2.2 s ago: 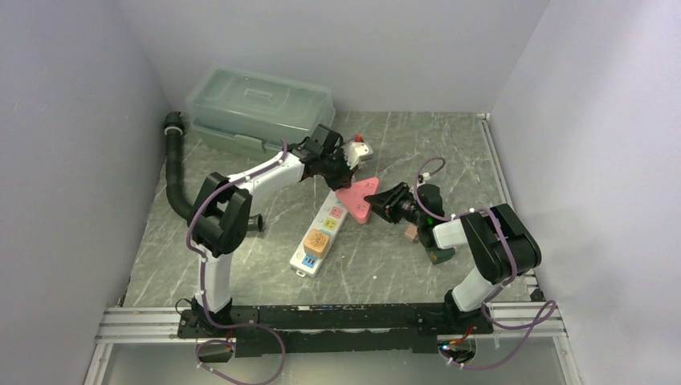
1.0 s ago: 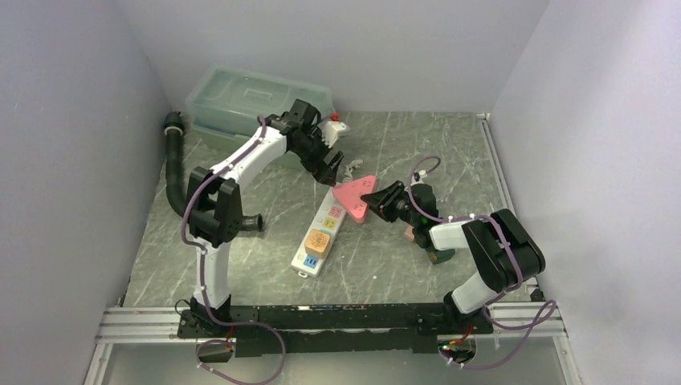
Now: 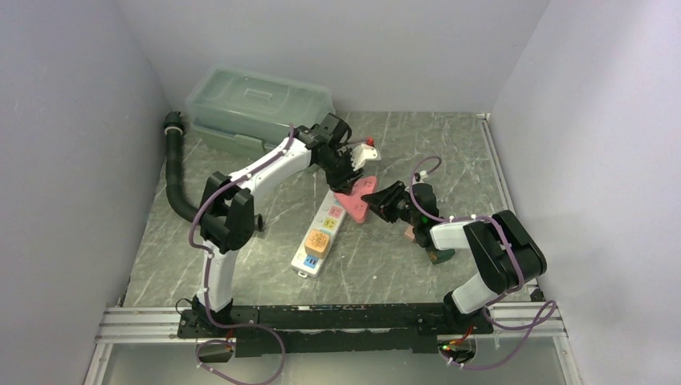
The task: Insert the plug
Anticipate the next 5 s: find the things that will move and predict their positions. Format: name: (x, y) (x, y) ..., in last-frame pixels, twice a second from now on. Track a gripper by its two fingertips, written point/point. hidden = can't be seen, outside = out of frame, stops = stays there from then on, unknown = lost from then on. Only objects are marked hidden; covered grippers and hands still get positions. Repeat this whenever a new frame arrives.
pink triangular plug adapter: (358, 199) (358, 199) (358, 199) (346, 198) (336, 197) (346, 199) (346, 199) (343, 199) (339, 199) (333, 205) (327, 203)
robot's left gripper: (348, 185)/(350, 194) (343, 187)/(344, 193) (344, 190)/(344, 192) (345, 185)/(346, 189) (321, 182)/(326, 192) (320, 170)/(328, 184) (309, 174)/(318, 185) (328, 183)/(340, 195) (323, 189)/(331, 194) (318, 201)/(324, 202) (312, 200)/(317, 200)
robot's right gripper: (365, 200)/(368, 205) (365, 200)/(368, 205) (365, 200)/(368, 206) (367, 202)/(370, 207) (374, 217)/(374, 217) (368, 198)/(382, 210) (353, 190)/(369, 203) (357, 193)/(370, 206) (358, 194)/(370, 207) (345, 193)/(353, 207) (335, 195)/(342, 207)

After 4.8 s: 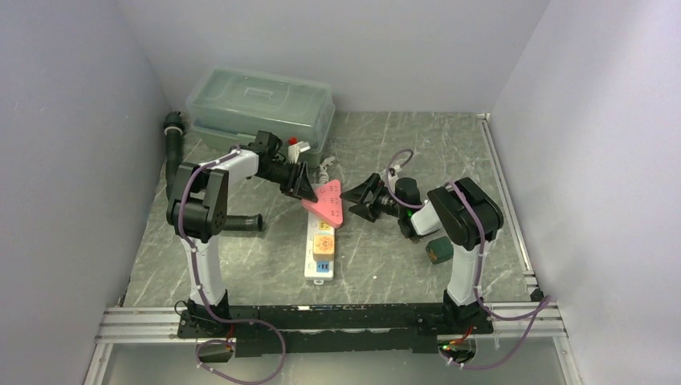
pink triangular plug adapter: (327, 203) (327, 203) (325, 202) (332, 194) (342, 197) (345, 199) (345, 199) (347, 198) (350, 197) (353, 198) (357, 200)
robot's left gripper: (311, 200)/(317, 200) (312, 200)/(318, 200) (311, 198)/(320, 199) (301, 176)/(314, 180) (303, 188)/(314, 190) (306, 191)/(318, 192) (310, 193)/(321, 194) (313, 197)/(325, 196) (313, 204)/(324, 198) (316, 216)/(326, 206) (302, 200)/(311, 204)
robot's right gripper: (340, 196)/(349, 209) (329, 197)/(335, 208) (329, 196)/(331, 202) (341, 187)/(342, 192) (352, 194)/(353, 199) (354, 193)/(354, 199) (354, 192)/(355, 198) (355, 191)/(356, 197) (359, 189)/(359, 194) (362, 192)/(363, 197) (365, 194)/(366, 200)

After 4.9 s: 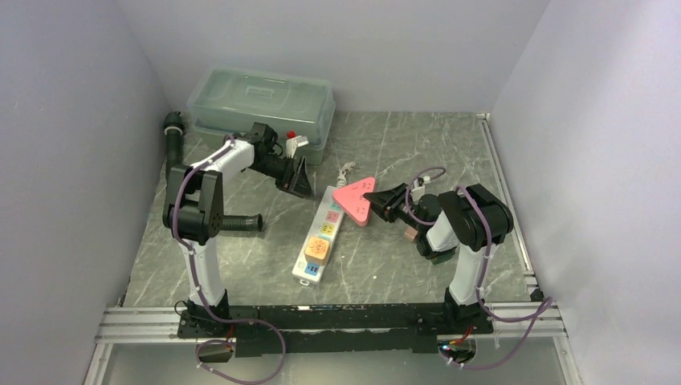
orange cube adapter: (317, 250) (317, 250) (328, 252) (336, 253) stops
robot's left gripper: (306, 197)/(315, 198) (296, 241)/(296, 251) (310, 245)/(311, 251) (314, 238)/(319, 245) (290, 212)/(303, 222) (288, 218)/(303, 226) (288, 220)/(303, 227) (288, 219)/(304, 226) (327, 183)/(339, 196) (338, 190)/(342, 197) (344, 198)/(347, 205)

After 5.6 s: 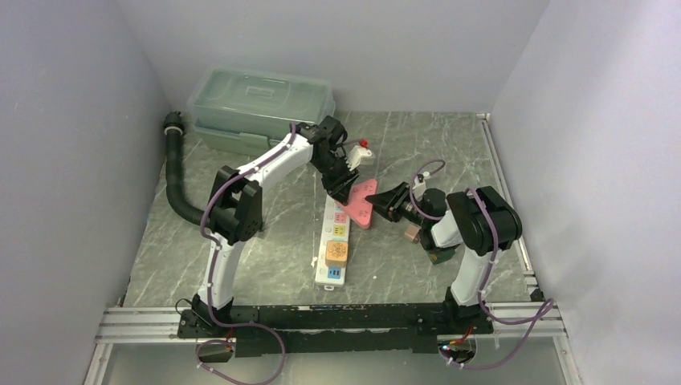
pink triangular plug adapter: (360, 202) (359, 199) (358, 199) (358, 199) (358, 199) (357, 198) (355, 199) (332, 209) (316, 211) (300, 212) (295, 213)
white power strip: (334, 238) (334, 238) (334, 238) (334, 238) (334, 238) (334, 238) (334, 238) (326, 240) (317, 244) (308, 249) (308, 249)
robot's left gripper: (345, 199)/(347, 205) (343, 198)/(346, 203) (342, 197)/(344, 202) (343, 194)/(345, 200) (342, 192)/(344, 198) (342, 192)/(344, 197) (342, 194)/(344, 198) (351, 205)/(352, 209) (341, 195)/(345, 205) (302, 148)/(316, 165) (260, 182)/(275, 194)
robot's right gripper: (367, 198)/(369, 203) (367, 194)/(369, 199) (366, 194)/(370, 199) (367, 196)/(370, 201) (366, 195)/(369, 200) (366, 193)/(369, 198) (366, 194)/(370, 199) (371, 210)/(372, 212) (374, 213)/(374, 213) (340, 196)/(364, 196) (297, 239)/(307, 232)

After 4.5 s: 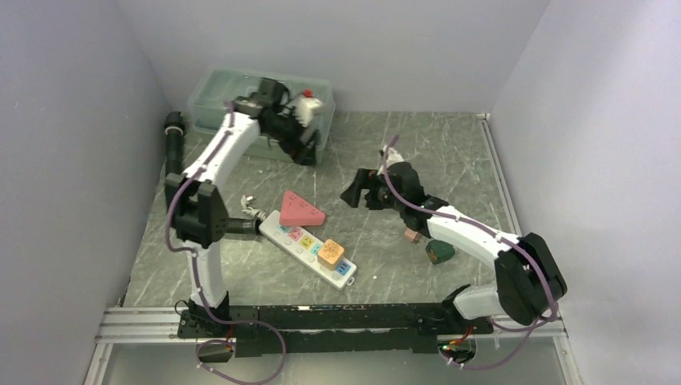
pink triangular plug adapter: (300, 212) (295, 213) (300, 215) (311, 221) (313, 221) stops
white power strip: (308, 249) (308, 249) (314, 254) (324, 259) stops
orange cube adapter: (331, 253) (331, 253) (337, 260) (347, 267) stops
robot's left gripper: (304, 148)/(318, 165) (260, 182)/(275, 194) (252, 184)/(266, 197) (265, 185)/(272, 201) (269, 188)/(265, 214) (301, 204)/(287, 234) (307, 222)/(291, 249) (306, 224)/(292, 251) (301, 223)/(290, 250) stops
robot's right gripper: (342, 195)/(365, 196) (297, 239)/(307, 231) (307, 251)/(311, 247) (323, 233)/(337, 222) (314, 212)/(336, 203) (327, 209)/(347, 208) (331, 211)/(349, 212) (329, 208)/(346, 211) (326, 208)/(341, 212) (323, 210)/(334, 217) (322, 212)/(329, 219)

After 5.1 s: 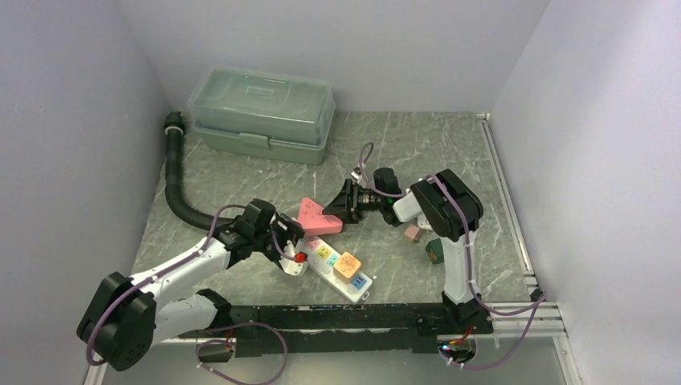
robot's left gripper: (300, 226)/(290, 246) (299, 226)/(290, 246) (298, 226)/(290, 243) (299, 224)/(290, 242) (299, 224)/(291, 242) (301, 204)/(294, 234) (304, 211)/(300, 227) (306, 231)/(303, 237) (308, 232)/(306, 236) (308, 232)/(307, 236) (307, 228)/(302, 240)
robot's right gripper: (322, 212)/(328, 220) (321, 210)/(324, 217) (320, 208)/(322, 216) (316, 216)/(320, 224) (317, 217)/(319, 220) (317, 218)/(319, 221) (318, 218)/(320, 221) (318, 219)/(321, 221) (319, 219)/(324, 223) (322, 217)/(328, 221) (332, 201)/(350, 204)

